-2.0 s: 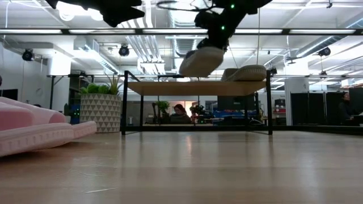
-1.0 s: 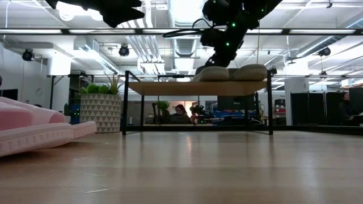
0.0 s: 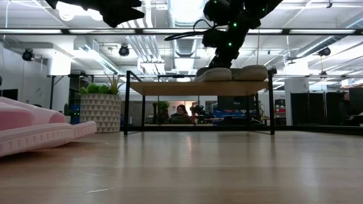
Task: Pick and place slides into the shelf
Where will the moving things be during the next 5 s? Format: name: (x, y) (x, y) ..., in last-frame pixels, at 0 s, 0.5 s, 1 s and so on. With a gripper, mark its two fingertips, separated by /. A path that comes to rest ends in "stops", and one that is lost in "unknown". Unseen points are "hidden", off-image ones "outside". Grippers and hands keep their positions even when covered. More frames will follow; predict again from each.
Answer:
robot's right gripper: (218, 72)/(220, 68) (217, 64)/(220, 59) (218, 64)/(222, 60) (209, 62)/(209, 57) (209, 71)/(207, 65) (210, 72)/(209, 68) (210, 70)/(210, 70) (211, 69)/(211, 69) (212, 70)/(212, 70) (214, 73)/(214, 70) (212, 65)/(213, 59)

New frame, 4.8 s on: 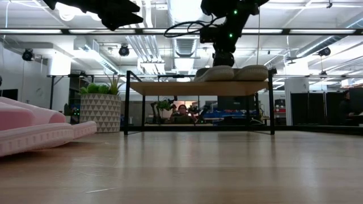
robot's left gripper: (140, 18)/(137, 9) (140, 18)/(137, 9) (140, 17)/(137, 8) (140, 17)/(138, 8) (139, 18)/(138, 10) (126, 41)/(128, 28) (88, 73)/(99, 60) (66, 68)/(85, 52) (29, 87)/(56, 76) (11, 102)/(43, 92) (24, 110)/(55, 100)
robot's right gripper: (213, 72)/(214, 67) (208, 40)/(210, 38) outside/(227, 4) (224, 22)/(224, 23) (255, 10)/(255, 10) (261, 20)/(261, 20) stops

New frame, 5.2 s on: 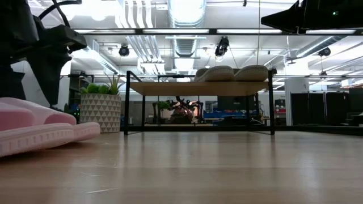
pink slide sandal: (45, 122) (45, 122) (51, 82) (74, 51) (85, 38) (97, 28) (108, 21) (113, 19) (120, 15) (136, 22) (161, 27)
robot's left gripper: (29, 111)/(55, 103) (41, 116)/(49, 113) (71, 64)/(72, 64) (96, 34)/(96, 34) (100, 24)/(100, 24) (109, 12)/(109, 12) outside outside outside (127, 0)/outside outside
robot's right gripper: (259, 22)/(260, 23) (259, 22)/(260, 23) (263, 11)/(261, 12) (259, 0)/outside (213, 24)/(206, 3) (173, 23)/outside (165, 21)/outside (165, 19)/(159, 4) (163, 14)/(162, 12) (168, 18)/(168, 17) (184, 14)/(184, 13)

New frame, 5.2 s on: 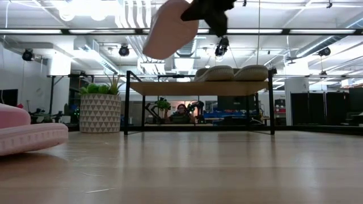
pink slide sandal: (171, 29) (176, 41) (179, 58) (181, 66) (183, 69) (183, 70) stops
robot's left gripper: outside outside outside outside outside outside outside outside outside (95, 8)/outside (52, 53)/(58, 33)
robot's right gripper: (184, 17)/(184, 16) (185, 28)/(185, 28) (178, 48)/(178, 47) (182, 59)/(182, 59) (184, 64)/(184, 62) (183, 67)/(185, 61) (182, 65)/(185, 57) (184, 65)/(186, 58) (185, 49)/(188, 42) (199, 8)/(204, 6) (206, 20)/(209, 17)

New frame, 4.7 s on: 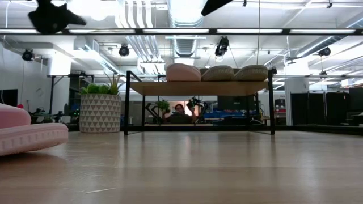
pink slide sandal: (26, 131) (26, 131) (26, 131) (26, 131) (26, 132) (26, 131) (39, 44) (52, 17) stops
robot's left gripper: (84, 20)/outside (33, 67)/(42, 48) outside outside outside outside (10, 10)/(10, 10) outside outside outside outside
robot's right gripper: (204, 14)/(208, 12) (206, 20)/(209, 17) (206, 21)/(209, 17) (206, 21)/(209, 17) (206, 21)/(209, 17) (208, 26)/(210, 22) (200, 14)/(199, 10) outside outside outside outside

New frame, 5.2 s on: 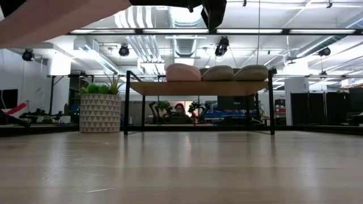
pink slide sandal: (54, 16) (55, 15) (66, 13) (92, 13) (120, 16) (130, 15) (132, 16) (130, 10) (125, 10) stops
robot's left gripper: outside outside outside outside outside outside outside/(105, 10) outside/(107, 6) (111, 0)/(112, 10) (112, 5)/(112, 7) (109, 7)/(109, 10)
robot's right gripper: (134, 0)/outside outside outside (141, 5)/(140, 2) outside outside outside outside outside outside outside

